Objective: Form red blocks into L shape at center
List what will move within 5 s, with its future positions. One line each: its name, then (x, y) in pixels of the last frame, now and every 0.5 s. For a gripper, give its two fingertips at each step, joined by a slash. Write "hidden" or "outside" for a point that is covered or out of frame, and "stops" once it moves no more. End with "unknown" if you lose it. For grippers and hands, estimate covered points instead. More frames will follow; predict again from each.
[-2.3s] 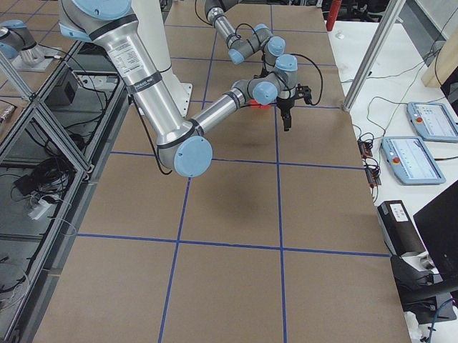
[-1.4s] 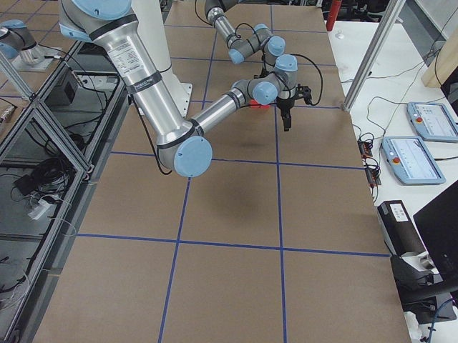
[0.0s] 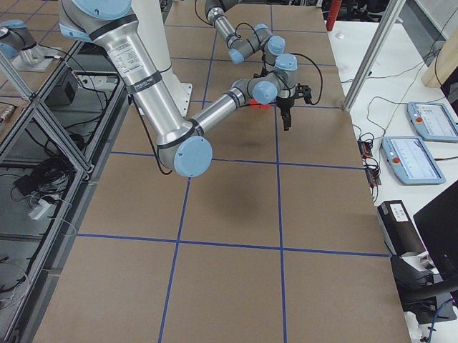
robot's left gripper: (255, 89)/(269, 91) (262, 76)/(277, 80) (276, 57)/(288, 64) (275, 36)/(282, 45) (273, 11)/(274, 21) outside/(268, 0) outside outside outside outside outside
robot's right gripper: (283, 116)/(286, 129) (283, 114)/(287, 127) (283, 114)/(287, 128) (286, 124)/(289, 138) (299, 138)/(303, 154) (302, 163)/(306, 182) (293, 182)/(295, 204) (282, 197)/(283, 221) (274, 207)/(273, 231) stops

